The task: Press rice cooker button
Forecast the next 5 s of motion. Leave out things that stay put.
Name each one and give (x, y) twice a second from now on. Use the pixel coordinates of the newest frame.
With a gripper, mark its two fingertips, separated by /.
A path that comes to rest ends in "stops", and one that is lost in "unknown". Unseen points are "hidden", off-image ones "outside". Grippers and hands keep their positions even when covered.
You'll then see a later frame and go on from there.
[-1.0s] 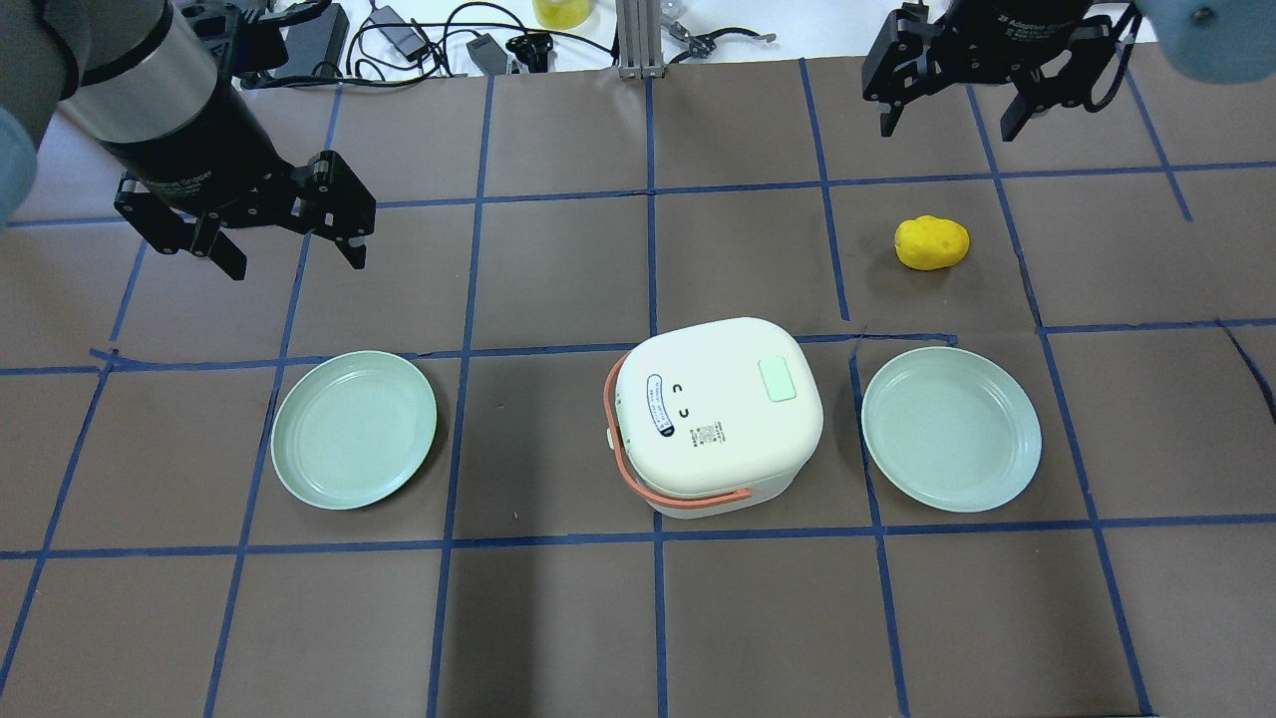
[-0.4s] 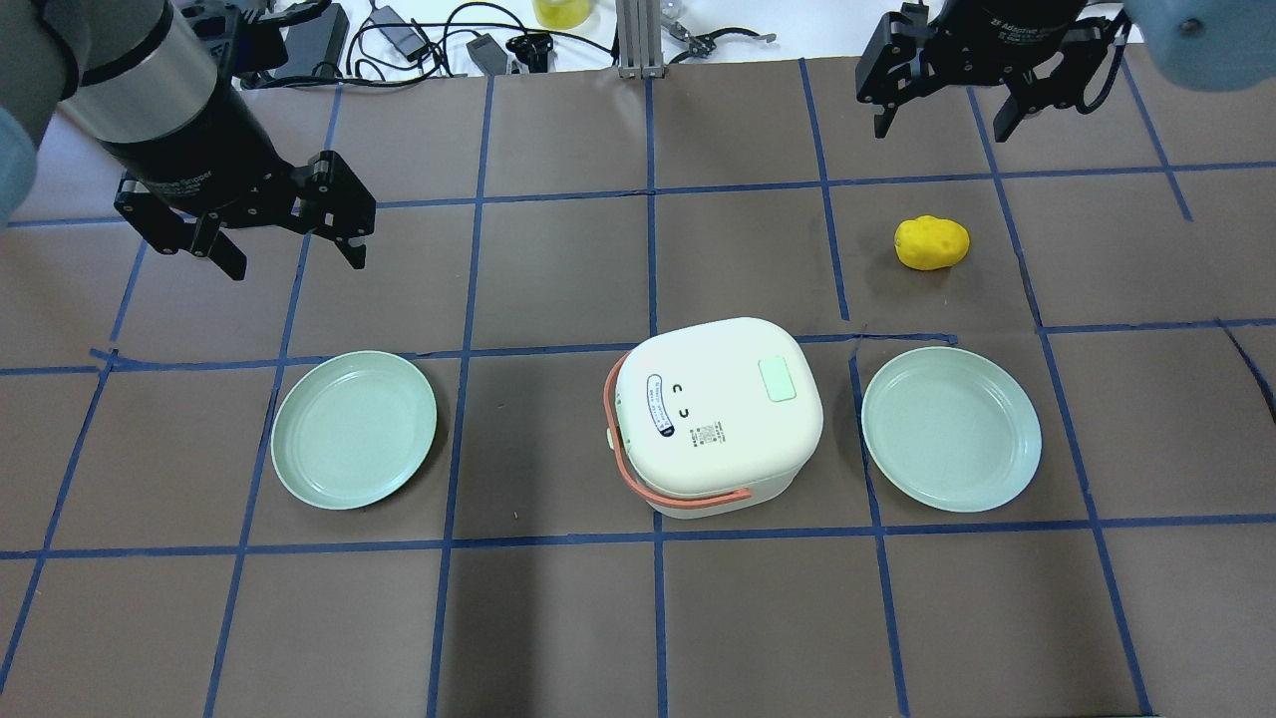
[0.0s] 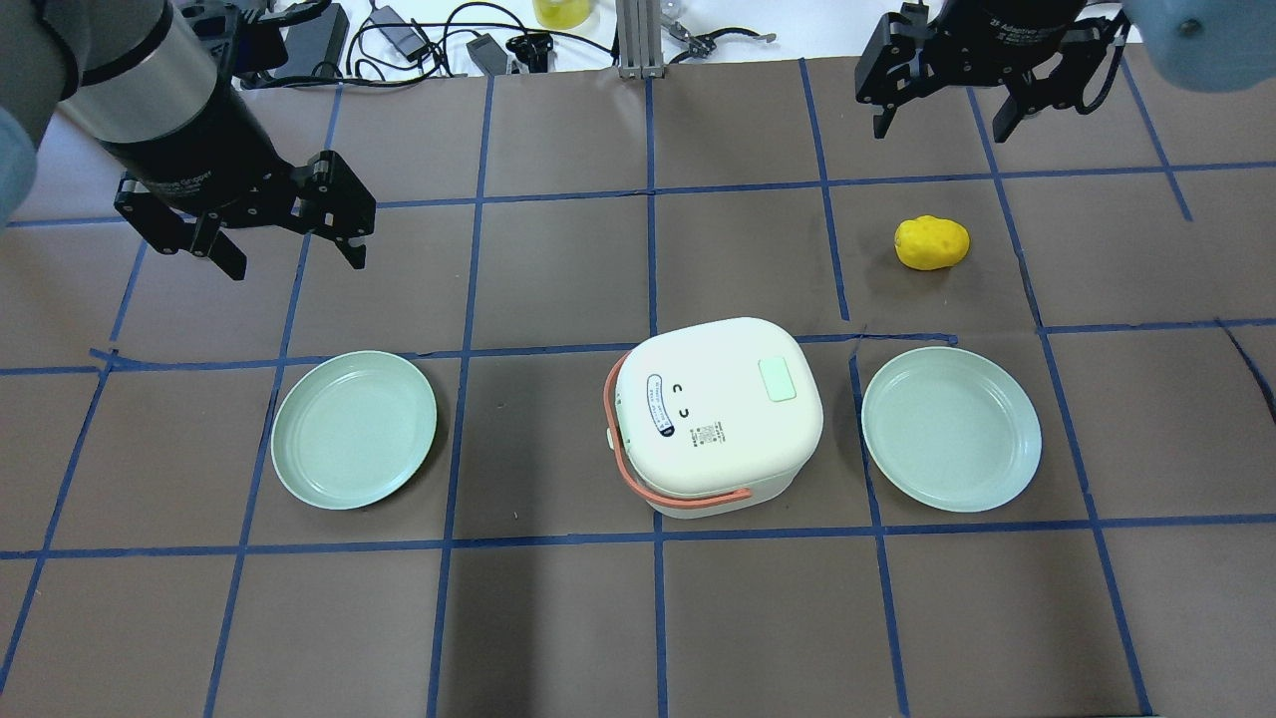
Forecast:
white rice cooker lid: (718, 407) (718, 407) (718, 407) (718, 407) (718, 407) (718, 407) (718, 407) (718, 407) (719, 403) (694, 385) (636, 379)
robot's right gripper: (884, 128)/(995, 132) (884, 127)/(995, 132) (876, 137)/(986, 141) (772, 265)/(858, 265) (782, 358)/(786, 358) (762, 377)/(762, 377) (779, 377)/(779, 377) (780, 380)/(780, 380) (775, 361)/(789, 359) (816, 248)/(906, 245) (902, 150)/(1014, 155)

